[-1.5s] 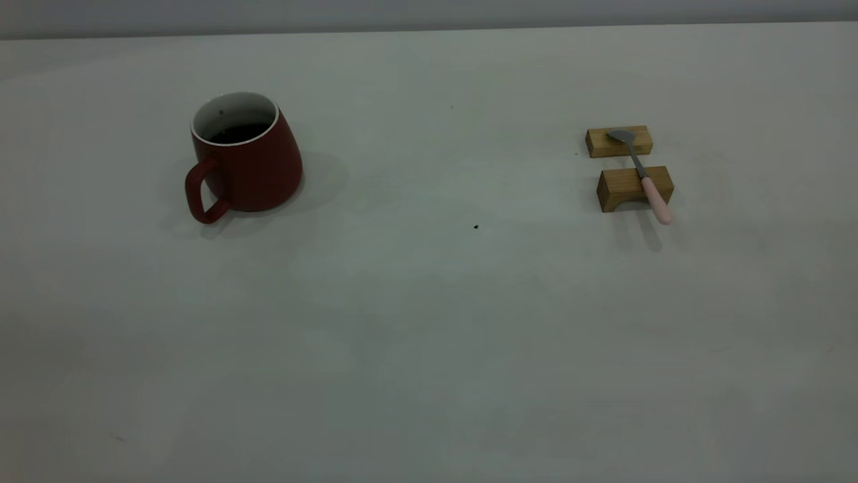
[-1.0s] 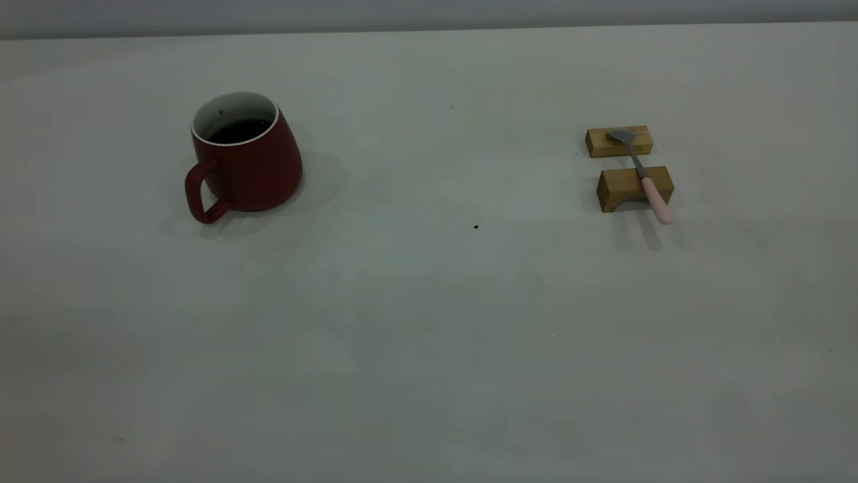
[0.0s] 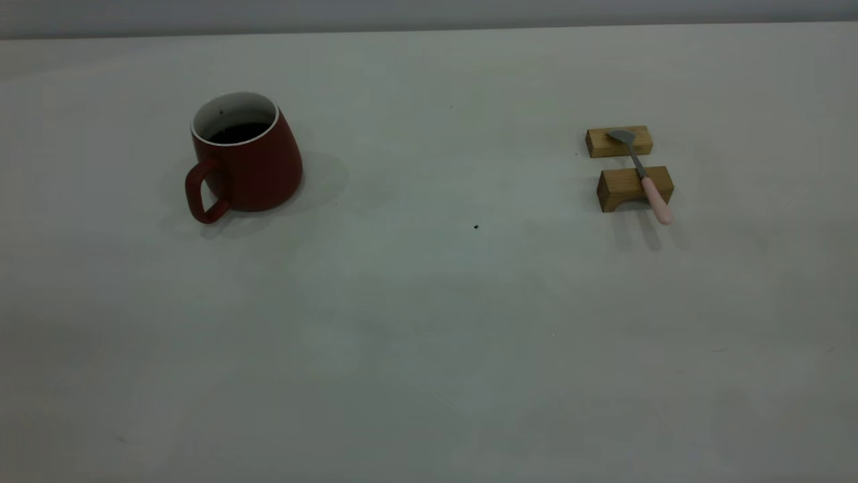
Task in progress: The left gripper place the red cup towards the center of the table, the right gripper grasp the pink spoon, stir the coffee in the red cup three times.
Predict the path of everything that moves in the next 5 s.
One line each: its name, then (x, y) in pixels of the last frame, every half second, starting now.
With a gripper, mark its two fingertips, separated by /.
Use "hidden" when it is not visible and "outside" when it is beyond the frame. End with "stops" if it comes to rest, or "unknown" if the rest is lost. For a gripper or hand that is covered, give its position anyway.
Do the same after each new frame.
red cup: (245, 156) (245, 156) (245, 156) (245, 156) (245, 156) (283, 153) (365, 151) (432, 154) stops
robot's left gripper: outside outside outside outside/(8, 73) (141, 115)/(143, 142) (210, 132)/(203, 162) (317, 122)/(313, 153) (378, 130)/(376, 163) outside outside outside

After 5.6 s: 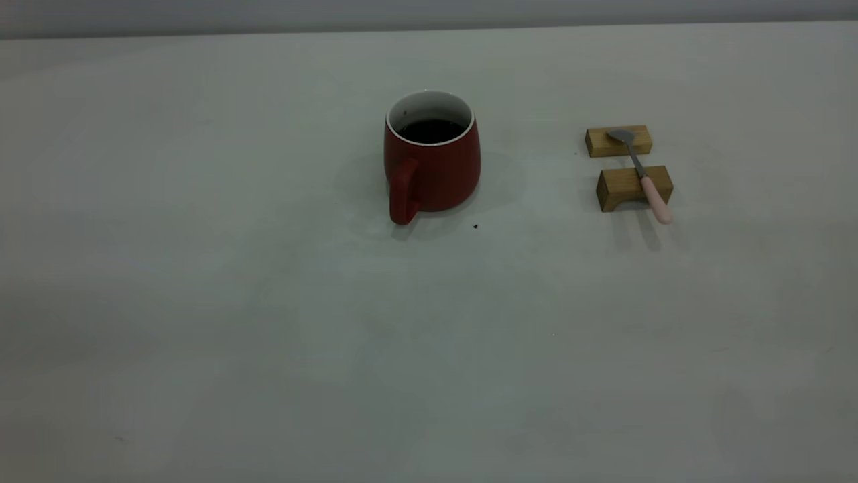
pink spoon: (643, 176) (643, 176) (643, 176) (643, 176) (643, 176) (643, 176) (643, 176) (651, 178) (598, 140) (419, 46) (396, 32)
robot's right gripper: outside outside outside (668, 125)/(729, 130) (627, 148)/(683, 152) (635, 178)/(690, 179) (633, 210)/(686, 210) (637, 213)/(665, 212) (628, 180)/(640, 181) (376, 46)/(385, 61) outside

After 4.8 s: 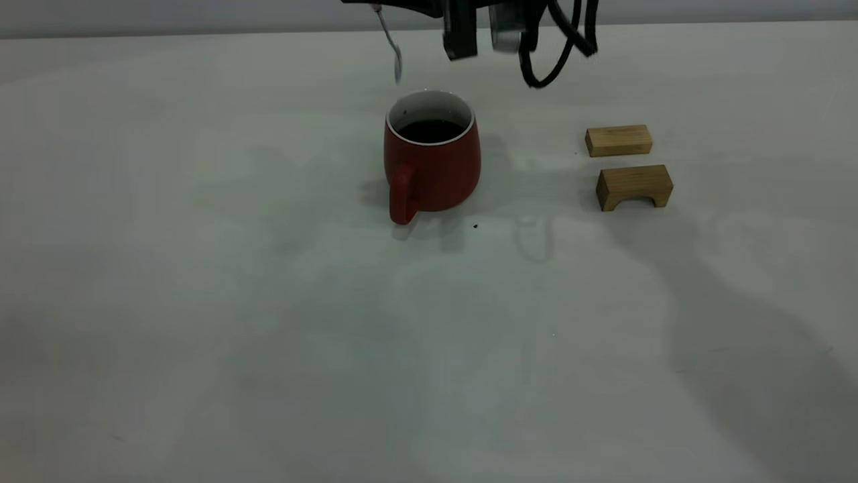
pink spoon: (383, 23) (423, 53) (443, 79) (434, 98) (414, 112) (440, 89) (398, 103) (428, 104) (428, 112) (399, 123) (398, 114)
robot's right gripper: outside outside/(372, 3) (413, 43)/(410, 52) (377, 60)/(375, 69) (389, 79)/(388, 88) (416, 44)/(414, 53) (373, 70)/(372, 79) (423, 63)/(422, 72) (421, 71)/(420, 81) (419, 73)/(448, 142) (601, 62)/(641, 65)

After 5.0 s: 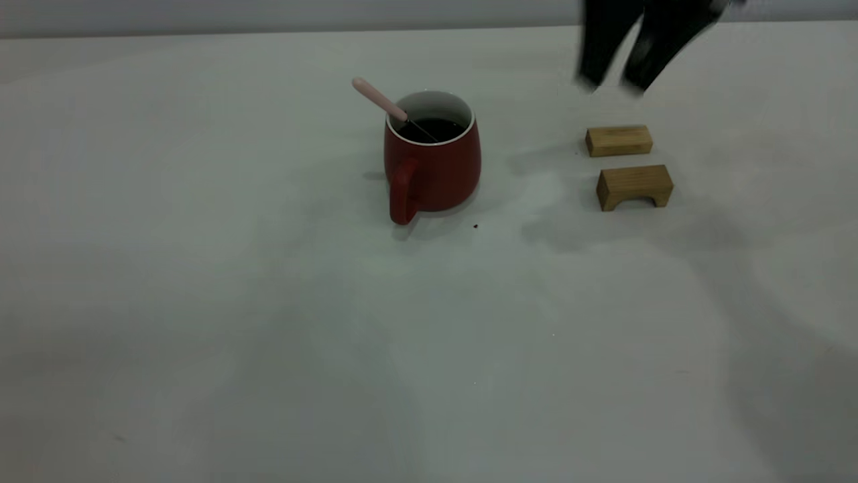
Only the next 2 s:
robot's right gripper: (584, 80)/(627, 87) outside outside outside outside

